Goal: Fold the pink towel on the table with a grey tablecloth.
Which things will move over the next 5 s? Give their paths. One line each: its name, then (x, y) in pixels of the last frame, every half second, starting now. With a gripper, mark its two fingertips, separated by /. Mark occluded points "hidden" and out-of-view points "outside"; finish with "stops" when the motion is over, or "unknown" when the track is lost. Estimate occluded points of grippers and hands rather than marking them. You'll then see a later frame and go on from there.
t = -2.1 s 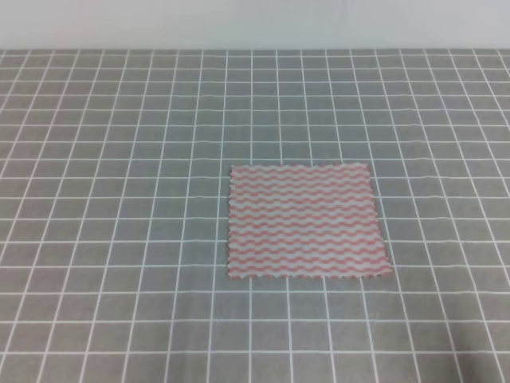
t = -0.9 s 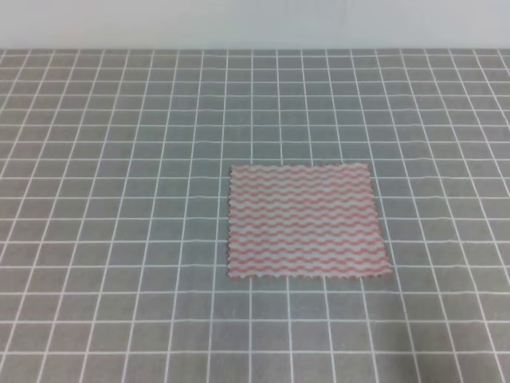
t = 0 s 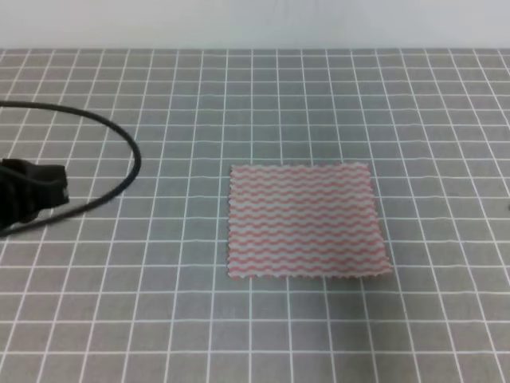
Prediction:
left gripper: (67, 195)/(64, 172) (119, 199)/(114, 177) (144, 208)/(136, 188) (164, 215)/(154, 196) (164, 215)/(154, 196) (164, 215)/(154, 196) (166, 217)/(155, 200) (167, 222)/(157, 204) (166, 230)/(158, 206) (165, 238)/(160, 208) (176, 252)/(173, 216)
right gripper: outside (439, 239)/(438, 225) (409, 245)/(408, 231) (383, 251)/(383, 238) (380, 260)/(380, 247) (377, 271)/(377, 259) (377, 273)/(376, 264) (375, 270)/(374, 263) (371, 264)/(369, 257) (366, 258)/(364, 251) (360, 244)/(359, 237)

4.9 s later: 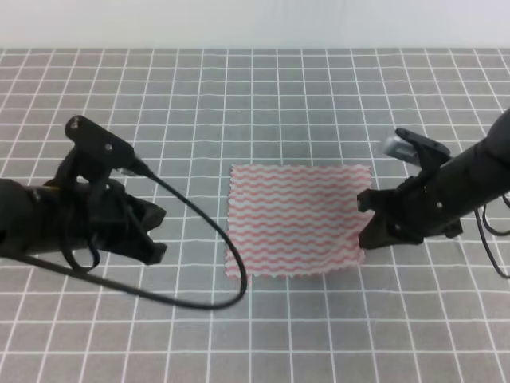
pink and white zigzag towel: (299, 219) (293, 217) (292, 215) (291, 210) (290, 206) (290, 204) (290, 204) (291, 204) (294, 202) (298, 200) (300, 199)
left gripper: (165, 250)/(164, 213) (219, 259)/(209, 227) (233, 274)/(223, 244) (238, 277)/(229, 250) (247, 276)/(238, 251) (250, 269)/(242, 249) (248, 267)/(244, 255) (242, 253)/(241, 246) (242, 235)/(242, 230) (243, 228)/(243, 223) (242, 228)/(242, 222)
right gripper: (361, 248)/(359, 242) (359, 225)/(356, 219) (357, 216)/(355, 210) (355, 201)/(353, 195) (353, 185)/(351, 179) (352, 179)/(350, 173) (352, 180)/(350, 173) (353, 181)/(350, 174) (359, 192)/(356, 185) (373, 202)/(369, 195) (382, 204)/(379, 195)

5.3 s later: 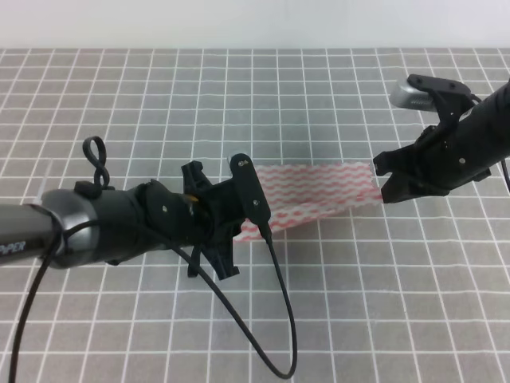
left gripper: (241, 227)/(241, 222) (244, 218)/(244, 213) (244, 208)/(244, 203) (246, 198)/(245, 192) (250, 188)/(249, 183) (252, 191)/(251, 186) stops
right gripper: (385, 203)/(382, 192) (384, 199)/(380, 189) (381, 198)/(378, 189) (380, 194)/(377, 184) (382, 184)/(379, 174) (363, 195)/(360, 186) (357, 198)/(355, 188) (355, 198)/(352, 188) (356, 204)/(353, 194) (360, 203)/(357, 194) (360, 204)/(357, 195)

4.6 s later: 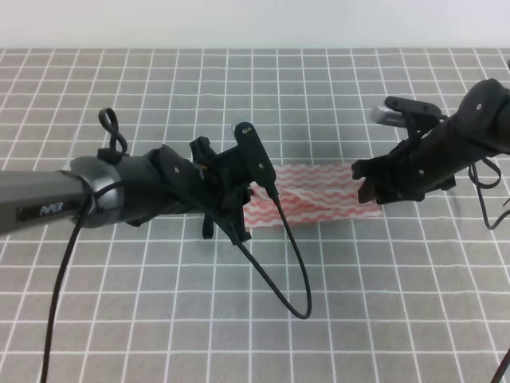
right gripper: (361, 203)/(358, 194) (360, 204)/(357, 196) (358, 205)/(356, 198) (359, 201)/(357, 194) (360, 201)/(358, 194) (361, 203)/(359, 195) (361, 203)/(358, 196) (360, 204)/(358, 197) (360, 194)/(357, 187) (364, 192)/(361, 185) (367, 195)/(364, 189)

